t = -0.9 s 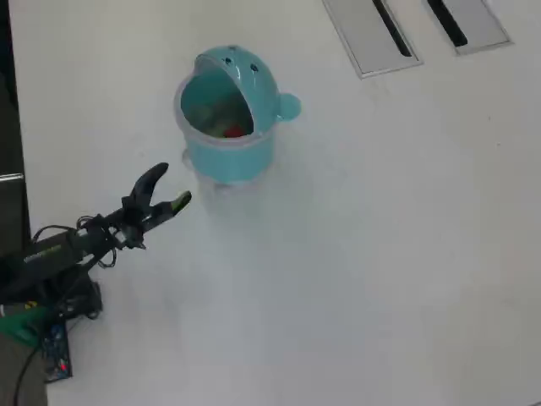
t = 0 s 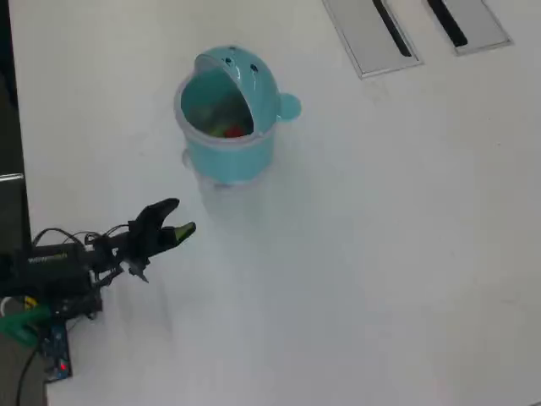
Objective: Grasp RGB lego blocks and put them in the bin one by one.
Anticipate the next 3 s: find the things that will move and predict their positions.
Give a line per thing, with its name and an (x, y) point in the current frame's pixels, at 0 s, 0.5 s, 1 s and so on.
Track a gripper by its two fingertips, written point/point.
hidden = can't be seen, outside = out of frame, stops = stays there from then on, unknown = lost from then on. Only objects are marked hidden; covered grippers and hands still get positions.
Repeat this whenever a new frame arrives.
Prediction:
gripper: (182, 201)/(192, 219) (176, 215)/(185, 231) (171, 225)/(179, 241) (169, 229)/(177, 245) (181, 245)/(182, 260) (181, 258)/(174, 272) (177, 261)/(167, 275)

